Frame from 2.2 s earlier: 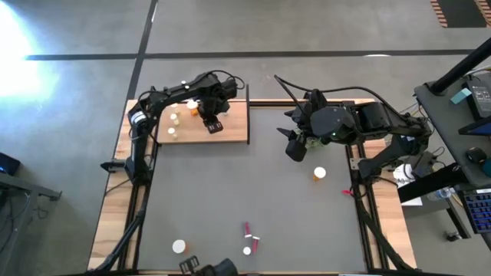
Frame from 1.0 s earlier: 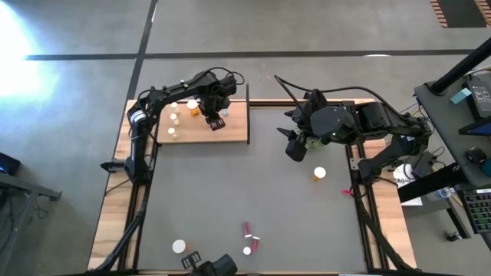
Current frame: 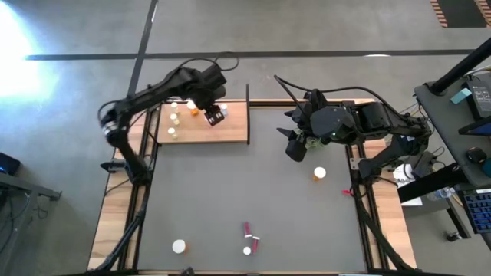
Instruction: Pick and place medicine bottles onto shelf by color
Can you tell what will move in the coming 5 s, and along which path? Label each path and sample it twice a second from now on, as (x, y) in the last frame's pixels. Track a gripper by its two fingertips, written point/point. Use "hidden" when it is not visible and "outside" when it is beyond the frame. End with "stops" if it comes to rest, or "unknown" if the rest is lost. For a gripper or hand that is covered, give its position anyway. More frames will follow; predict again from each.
robot's left gripper: (211, 107)/(215, 113) (209, 131)/(212, 139) (212, 172)/(215, 178) (213, 214)/(218, 218) (180, 238)/(188, 240) (170, 244)/(182, 249) (172, 245)/(184, 250) (172, 247)/(185, 252) (171, 244)/(184, 249) (171, 240)/(183, 245) (172, 241)/(181, 245)

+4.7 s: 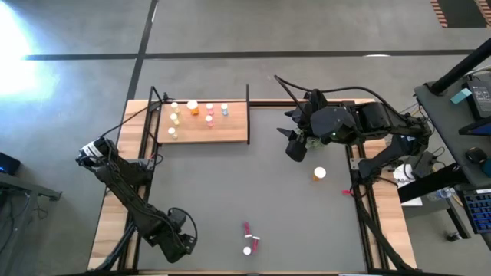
orange bottle with white cap: hidden hidden hidden (197, 171) (192, 136) (189, 123) stops
robot's left gripper: (171, 240)/(182, 245) (173, 241)/(183, 244) (195, 213)/(205, 216) (199, 166)/(207, 172) (191, 131)/(198, 137) (190, 120)/(197, 125) (187, 117)/(194, 123) (189, 118)/(195, 124) (187, 120)/(194, 126) (188, 121)/(195, 125) (190, 118)/(197, 122)

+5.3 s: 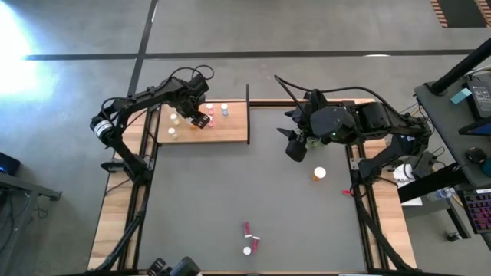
robot's left gripper: (190, 117)/(197, 122) (191, 116)/(198, 121) (188, 112)/(197, 118) (193, 111)/(202, 118) (214, 132)/(221, 141) (238, 154)/(244, 164) (258, 185)/(261, 196) (257, 193)/(259, 205) (250, 198)/(254, 207) (237, 208)/(241, 218) (214, 222)/(218, 233)
robot's right gripper: (277, 129)/(284, 115) (277, 129)/(284, 115) (277, 129)/(284, 115) (277, 129)/(284, 115) (277, 129)/(284, 115) (277, 129)/(284, 115) (277, 129)/(284, 115) (277, 129)/(284, 115) (273, 125)/(280, 113) (271, 124)/(278, 112) (272, 166)/(273, 153)

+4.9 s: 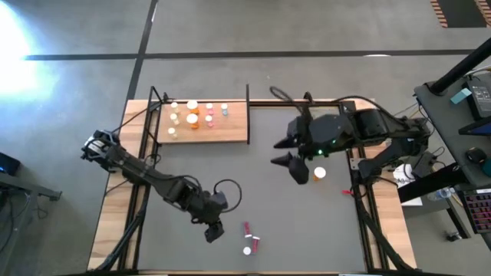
robot's left gripper: (219, 221)/(223, 232) (197, 231)/(200, 244) (182, 243)/(185, 256) (186, 258)/(188, 272) stops
robot's right gripper: (272, 160)/(274, 147) (268, 182)/(269, 168) (263, 201)/(258, 187) (256, 208)/(250, 194) (247, 221)/(239, 210) (251, 230)/(240, 223) (251, 230)/(240, 227) (249, 225)/(242, 223) (250, 224)/(245, 222) (249, 226)/(244, 222) (247, 230)/(241, 226)

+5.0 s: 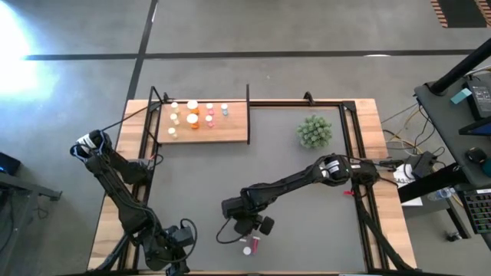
purple bottle with white cap: (245, 234) (243, 230) (241, 226) (243, 218) (251, 202) (259, 186) (253, 174) (246, 169) stops
robot's left gripper: (186, 260)/(189, 272) (186, 260)/(189, 272) (185, 257)/(189, 269) (194, 254)/(199, 265) (217, 225)/(220, 237) (233, 190)/(237, 200) (239, 168)/(242, 180) (241, 158)/(243, 171) (241, 158)/(243, 171) (242, 162)/(243, 169) (242, 162)/(242, 168)
robot's right gripper: (247, 230)/(241, 226) (247, 232)/(241, 229) (248, 232)/(244, 229) (241, 212)/(238, 208) (252, 190)/(249, 185) (263, 189)/(261, 184) (257, 176)/(257, 171) (250, 173)/(250, 167) stops

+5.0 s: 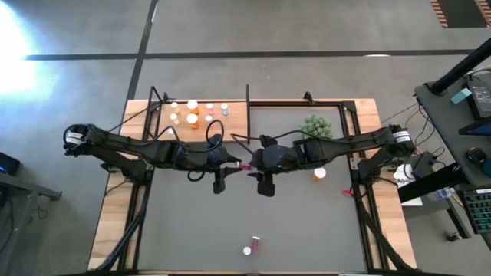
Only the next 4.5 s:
purple bottle with white cap: (243, 167) (235, 153) hidden hidden hidden hidden hidden hidden hidden hidden
robot's left gripper: (242, 162)/(242, 168) (231, 145)/(233, 149) (222, 128)/(225, 131) (223, 123)/(225, 127) stops
robot's right gripper: (247, 174)/(248, 164) (265, 169)/(267, 157) (274, 153)/(276, 140) (279, 144)/(282, 133) (289, 130)/(295, 121) (289, 129)/(296, 119) (288, 131)/(294, 121) stops

